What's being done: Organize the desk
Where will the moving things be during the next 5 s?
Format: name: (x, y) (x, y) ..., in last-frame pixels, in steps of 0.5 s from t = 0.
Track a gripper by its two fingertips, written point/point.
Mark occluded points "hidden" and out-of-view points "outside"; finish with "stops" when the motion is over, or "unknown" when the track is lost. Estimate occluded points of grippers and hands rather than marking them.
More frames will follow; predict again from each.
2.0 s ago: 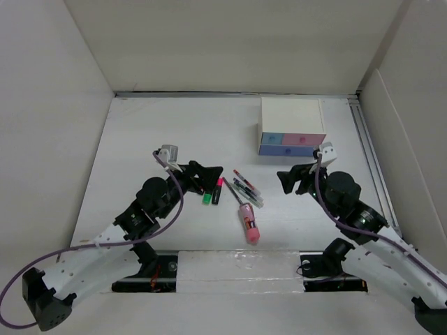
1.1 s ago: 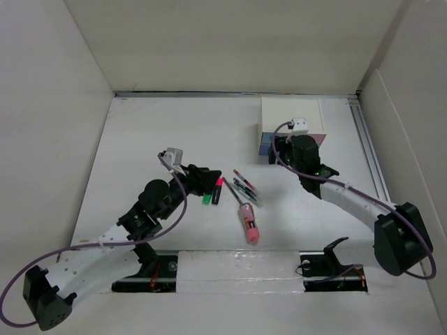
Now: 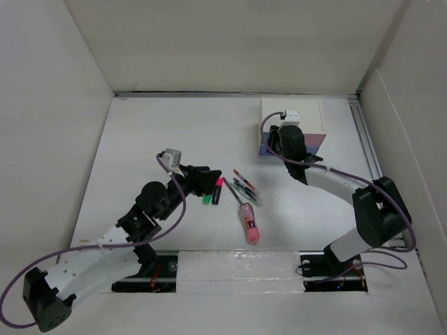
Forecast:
small light blue drawer: (272, 138) (272, 138) (272, 141) (273, 151) (273, 145) (274, 140) (276, 144) (277, 148) (279, 154) (281, 157) (281, 157)
robot's left gripper: (209, 167)/(220, 170) (209, 167)/(220, 170) (210, 167)/(220, 170) (211, 167)/(221, 171) (219, 168)/(229, 171) (222, 166)/(232, 170) (222, 165)/(232, 168) (224, 166)/(234, 169) (225, 167)/(235, 170) stops
robot's right gripper: (268, 139)/(275, 139) (270, 139)/(274, 139) (270, 143)/(273, 143) (269, 156)/(273, 155) (271, 154)/(274, 154) (271, 139)/(274, 139) (272, 149)/(274, 148) (275, 157)/(278, 157) (281, 167)/(283, 167) (282, 173)/(285, 173) (287, 185)/(288, 184)

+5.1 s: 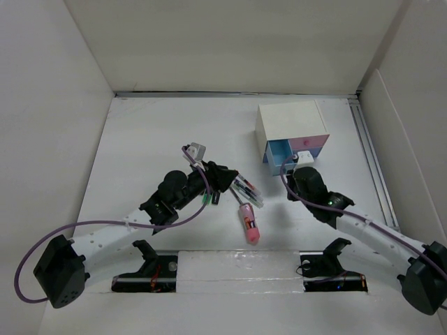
pink glue bottle: (249, 223) (249, 223) (249, 223) (250, 223) (260, 199) (279, 156) (287, 145) (280, 150) (279, 149) hidden hidden
robot's left gripper: (228, 167)/(237, 171) (211, 161)/(222, 162) (207, 163)/(219, 162) (208, 163)/(220, 163) (210, 162)/(222, 163) (215, 165)/(226, 166) (216, 167)/(227, 170) stops
robot's right gripper: (287, 186)/(290, 185) (261, 209)/(273, 200) (245, 237)/(258, 226) (246, 235)/(255, 230) (254, 212)/(264, 207) (286, 150)/(298, 147) (285, 152)/(297, 148) (281, 155)/(292, 151) (278, 156)/(289, 153) (272, 154)/(287, 152) (287, 148)/(287, 148)

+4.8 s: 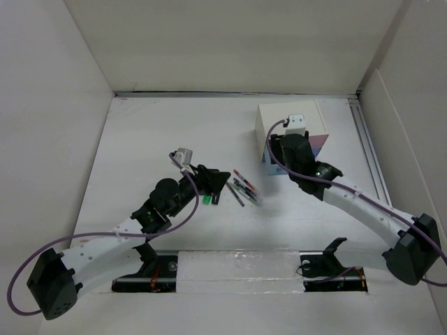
small light blue drawer: (278, 156) (278, 156) (278, 156) (278, 156) (278, 155) (277, 152) (277, 150) (275, 146) (267, 136) stops
pink drawer: (307, 142) (307, 142) (307, 142) (307, 142) (307, 142) (307, 142) (307, 142) (305, 142) (298, 139) stops
robot's left gripper: (219, 170)/(229, 172) (213, 168)/(224, 170) (204, 165)/(216, 166) stops
robot's right gripper: (276, 147)/(292, 146) (282, 174)/(283, 173) (271, 179)/(278, 177) (274, 168)/(278, 167) (274, 168)/(283, 167) (277, 172)/(281, 171) (276, 161)/(279, 161) (271, 148)/(275, 147) (262, 139)/(270, 138) (283, 138)/(287, 138) (292, 141)/(302, 142)

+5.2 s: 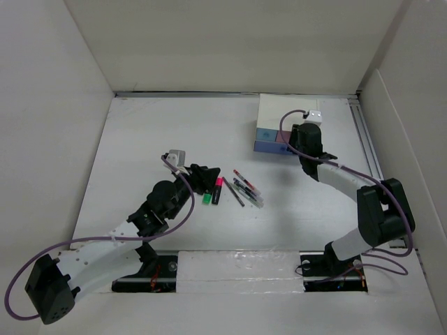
pink drawer: (298, 139) (298, 138) (298, 138) (299, 142) (299, 150) (301, 155) stops
pink-capped black highlighter: (217, 191) (217, 191) (217, 191) (217, 191) (217, 191) (217, 191) (217, 191) (217, 191) (216, 190) (218, 184) (248, 152)
robot's left gripper: (207, 166)/(218, 168) (207, 167)/(219, 168) (208, 167)/(219, 169) (209, 167)/(220, 169) (210, 168)/(221, 170) (210, 168)/(221, 170) (206, 167)/(210, 167) (184, 162)/(193, 161) (183, 164)/(192, 163) (183, 164)/(191, 163) (188, 167)/(200, 166)
robot's right gripper: (292, 140)/(300, 141) (295, 138)/(301, 139) (297, 136)/(301, 136) (298, 146)/(301, 147) (298, 164)/(301, 164) (294, 173)/(310, 175) (286, 163)/(286, 163) (220, 188)/(227, 184) (212, 190)/(219, 187) (214, 191)/(220, 189) (256, 139)/(262, 138)

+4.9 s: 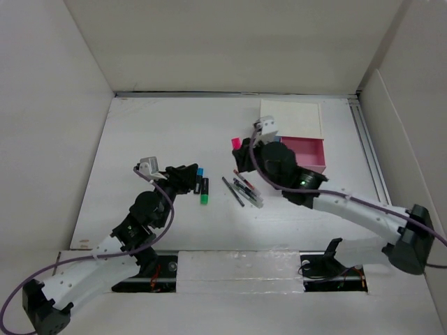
pink-capped black highlighter: (239, 154) (307, 141) (307, 153) (305, 157) hidden hidden hidden (305, 157) stops
robot's left gripper: (185, 166)/(196, 164) (197, 171)/(209, 171) (201, 173)/(215, 172) (202, 179)/(213, 177) (196, 182)/(206, 180) (193, 178)/(203, 176) (197, 174)/(202, 173) (231, 147)/(233, 146) (284, 139)/(286, 140) (228, 145)/(243, 144) (198, 177)/(211, 175)
robot's right gripper: (235, 149)/(241, 148) (305, 135)/(312, 135) (306, 139)/(317, 141) (310, 140)/(310, 140) (280, 157)/(282, 157) (274, 162)/(276, 162) (278, 161)/(282, 160) (286, 164)/(288, 163) (321, 162)/(324, 162) (306, 164)/(310, 164) (297, 168)/(301, 167)

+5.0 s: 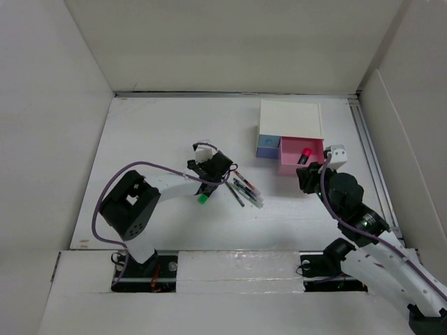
blue-capped black highlighter: hidden hidden hidden (278, 124) (305, 135) (297, 153) (292, 159) hidden (292, 159) stops
green-capped black highlighter: (208, 193) (208, 193) (208, 193) (208, 193) (208, 193) (208, 193) (208, 193) (208, 193) (206, 191) (199, 187) (197, 185)
robot's left gripper: (198, 178)/(210, 175) (198, 175)/(207, 173) (200, 173)/(206, 171) (263, 126)/(270, 126) (309, 133)/(315, 135) (304, 136)/(317, 142) (258, 118)/(266, 119) (196, 152)/(201, 151) (187, 158)/(194, 156) (185, 160)/(191, 158) (183, 159)/(189, 157)
robot's right gripper: (297, 168)/(301, 167) (296, 168)/(300, 167) (298, 167)/(302, 166) (317, 143)/(322, 142) (322, 142)/(327, 142) (319, 144)/(324, 144) (300, 147)/(300, 147) (230, 195)/(239, 188) (206, 201)/(217, 193) (194, 190)/(207, 183) (185, 189)/(203, 180)

